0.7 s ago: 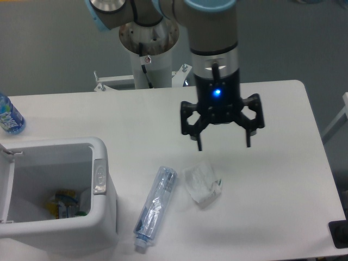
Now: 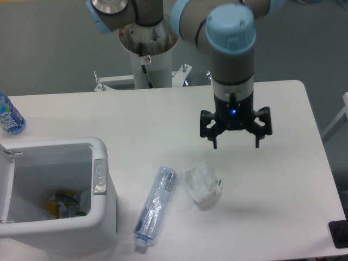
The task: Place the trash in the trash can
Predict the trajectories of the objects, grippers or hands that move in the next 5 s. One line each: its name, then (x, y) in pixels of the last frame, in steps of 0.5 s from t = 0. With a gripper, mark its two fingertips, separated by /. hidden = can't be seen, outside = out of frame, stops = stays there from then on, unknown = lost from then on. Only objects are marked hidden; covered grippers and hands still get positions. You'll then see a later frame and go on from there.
crumpled white plastic wrapper: (202, 184) (202, 184) (204, 183) (205, 181) (218, 187) (239, 192) (210, 193) (104, 186) (47, 186) (58, 195) (65, 201)
gripper: (257, 144)/(218, 145) (233, 156)/(201, 154) (229, 166)/(199, 164) (217, 169)/(217, 169) (229, 173)/(229, 173) (257, 174)/(257, 174) (246, 163)/(246, 163) (114, 158)/(114, 158) (65, 150)/(13, 136) (172, 151)/(127, 151) (222, 166)/(183, 165)

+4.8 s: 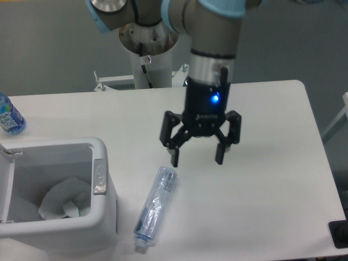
clear empty plastic bottle: (156, 208) (156, 208) (156, 208) (156, 208) (156, 208) (156, 212) (168, 215) (183, 215) (109, 201) (50, 193) (55, 191)
gripper: (221, 161)/(181, 165) (213, 168)/(180, 161) (185, 185)/(156, 176) (180, 191)/(152, 182) (179, 193)/(152, 185) (176, 193)/(157, 188) (182, 194)/(165, 189) (224, 198)/(200, 194) (171, 177)/(141, 174) (74, 176)/(45, 167) (75, 171)/(30, 157)

